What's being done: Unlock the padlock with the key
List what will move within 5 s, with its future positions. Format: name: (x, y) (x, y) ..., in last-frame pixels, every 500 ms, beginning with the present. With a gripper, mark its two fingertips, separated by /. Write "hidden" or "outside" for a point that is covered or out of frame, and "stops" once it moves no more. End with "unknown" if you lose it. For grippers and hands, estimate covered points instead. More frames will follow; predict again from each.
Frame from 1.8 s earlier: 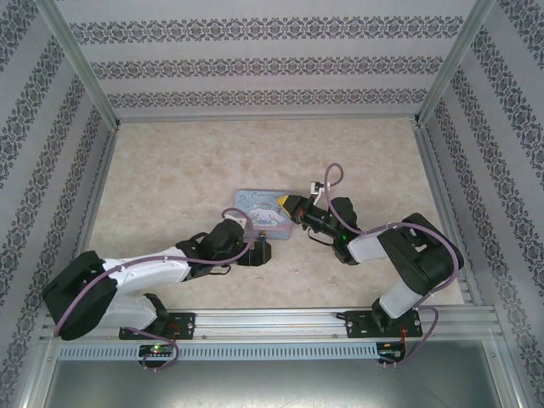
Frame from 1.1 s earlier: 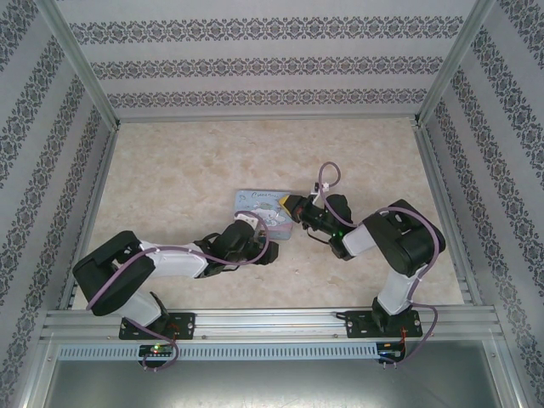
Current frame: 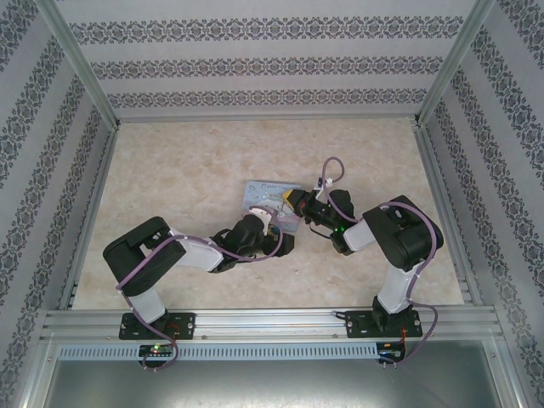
robot's left gripper: (273, 233)/(293, 239) (276, 232)/(295, 234) (282, 229)/(297, 229) (290, 229)/(302, 227) (287, 229)/(296, 226) (288, 228)/(294, 226) (288, 228)/(293, 226) (285, 228)/(295, 224) (286, 227)/(293, 224) (287, 225)/(290, 223) (283, 227)/(284, 226)

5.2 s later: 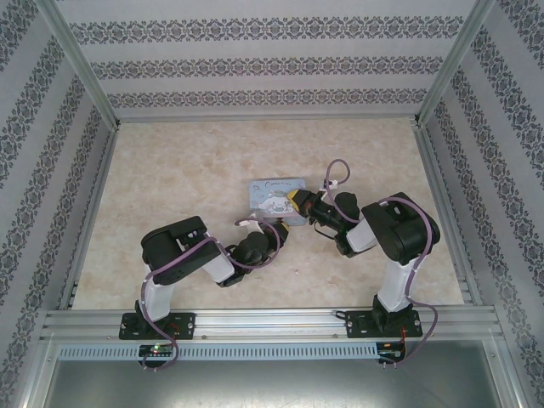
robot's right gripper: (290, 194)/(290, 194) (293, 190)/(293, 190) (303, 198)/(303, 198) (306, 234)/(307, 234) (301, 239)/(301, 240) (300, 236)/(301, 237) (300, 233)/(300, 234) stops

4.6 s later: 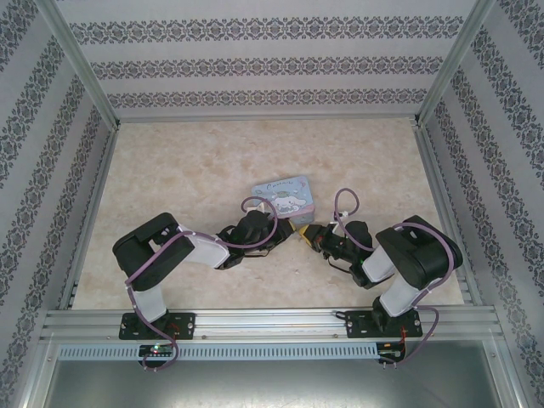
blue cartoon tin box: (284, 203) (284, 199) (283, 195) (283, 192) (283, 189) (284, 189) (282, 191) (282, 196) (287, 200) (289, 205) (289, 207)
small silver key: (299, 235) (300, 231) (300, 227) (301, 220) (300, 215) (299, 213) (301, 217) (303, 225) (303, 232) (300, 239) (298, 241)
robot's left gripper: (292, 229)/(293, 228) (293, 228)/(294, 227) (295, 223)/(296, 222) (295, 215)/(296, 214) (297, 211)/(297, 210) (297, 209)/(298, 208) (298, 215)/(299, 214) (298, 222)/(298, 221) (297, 228)/(298, 227) (295, 233)/(296, 232) (293, 235)/(295, 234)
robot's right gripper: (300, 230)/(300, 230) (301, 229)/(301, 230) (302, 224)/(302, 225) (303, 216)/(303, 216) (303, 208)/(303, 208) (302, 206)/(302, 206) (302, 205)/(302, 210) (314, 208)/(314, 222) (314, 217)/(319, 227) (311, 229)/(322, 230) (305, 246)/(316, 244)

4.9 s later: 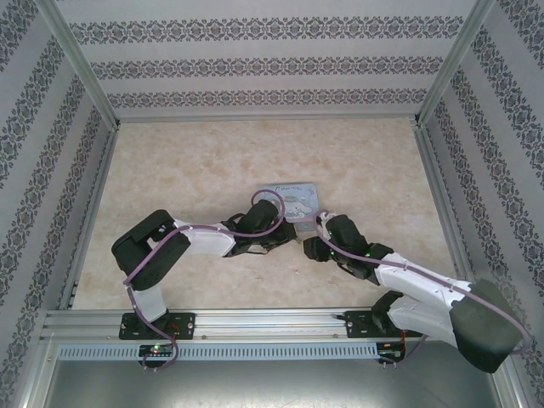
small blue padlock: (293, 235) (292, 235) hidden hidden hidden (293, 238) (294, 235) (291, 230) (288, 225) stops
small silver key: (298, 241) (297, 241) hidden hidden hidden (298, 244) (296, 241) (293, 237) stops
robot's left gripper: (293, 235)/(295, 234) (293, 235)/(295, 234) (293, 236)/(295, 235) (293, 234)/(295, 234) (292, 233)/(293, 232) (289, 237)/(296, 234) (271, 241)/(291, 234) (252, 221)/(273, 210) (246, 214)/(268, 203) (246, 217)/(268, 206) (246, 205)/(271, 197)
robot's right gripper: (306, 244)/(316, 242) (300, 246)/(311, 243) (295, 243)/(306, 240) (295, 241)/(300, 239) (295, 239)/(299, 238) (301, 224)/(312, 225) (294, 222)/(304, 223) (289, 214)/(299, 216) (289, 230)/(298, 232) (291, 229)/(292, 230) (292, 229)/(293, 229)

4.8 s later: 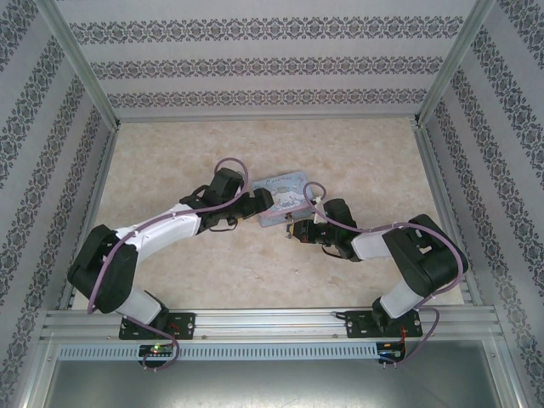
small blue padlock: (290, 224) (292, 224) (295, 224) (298, 224) (318, 222) (337, 219) (349, 223) stops
small silver key: (289, 235) (289, 235) (291, 234) (293, 234) (311, 229) (329, 225) (339, 226) stops
robot's left gripper: (247, 212)/(270, 202) (247, 206)/(275, 204) (247, 210)/(276, 211) (251, 210)/(279, 211) (260, 208)/(286, 208) (260, 207)/(288, 208) (253, 208)/(282, 209) (208, 178)/(239, 174) (157, 184)/(191, 180) (147, 194)/(179, 189) (161, 195)/(190, 195)
robot's right gripper: (292, 229)/(293, 229) (293, 229)/(293, 229) (297, 230)/(297, 230) (299, 227)/(299, 228) (309, 215)/(310, 215) (336, 214)/(337, 214) (353, 217)/(357, 229) (372, 183)/(385, 205) (375, 175)/(404, 188) (364, 186)/(394, 191) (356, 188)/(385, 191)

